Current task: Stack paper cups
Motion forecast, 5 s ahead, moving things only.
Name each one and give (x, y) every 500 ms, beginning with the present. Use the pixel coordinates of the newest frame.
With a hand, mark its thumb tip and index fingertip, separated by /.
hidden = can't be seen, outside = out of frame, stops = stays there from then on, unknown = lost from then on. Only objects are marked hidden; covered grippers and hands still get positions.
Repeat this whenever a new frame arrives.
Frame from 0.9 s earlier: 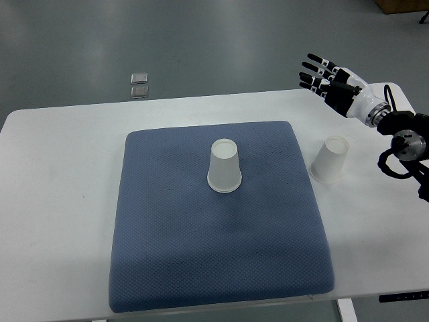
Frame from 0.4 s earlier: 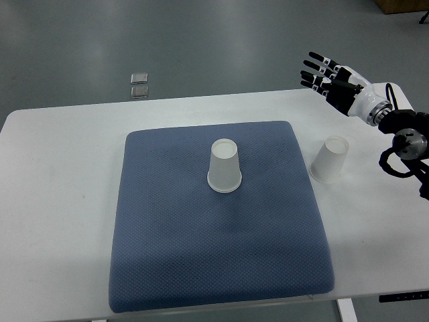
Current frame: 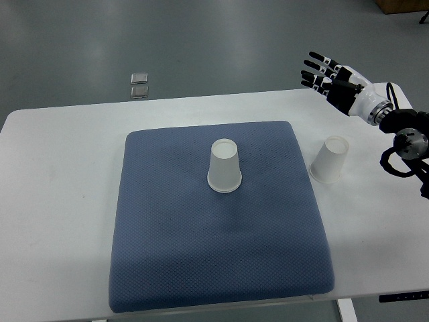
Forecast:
white paper cup: (329, 160) (329, 160) (329, 160) (329, 160) (329, 160) (329, 160) (329, 160) (330, 160) (324, 153) (290, 117) (251, 107)
five-fingered robot hand: (315, 87)/(310, 54) (318, 87)/(314, 54) (320, 87)/(315, 52) (322, 93)/(312, 58) (312, 139)/(294, 95) (328, 155)/(303, 115) (336, 163)/(311, 133) (337, 163)/(316, 143) (328, 153)/(313, 137) (299, 117)/(281, 99) (261, 107)/(240, 90)

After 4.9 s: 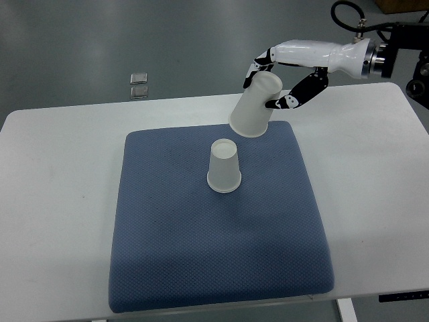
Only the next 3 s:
white paper cup: (255, 105) (235, 116) (223, 127) (227, 131) (223, 138) (224, 153) (225, 163)
five-fingered robot hand: (265, 105)/(244, 87) (245, 115)/(222, 99) (233, 125)/(209, 111) (235, 131)/(212, 117) (231, 137)/(208, 123) (247, 141)/(216, 108) (257, 144)/(221, 99)

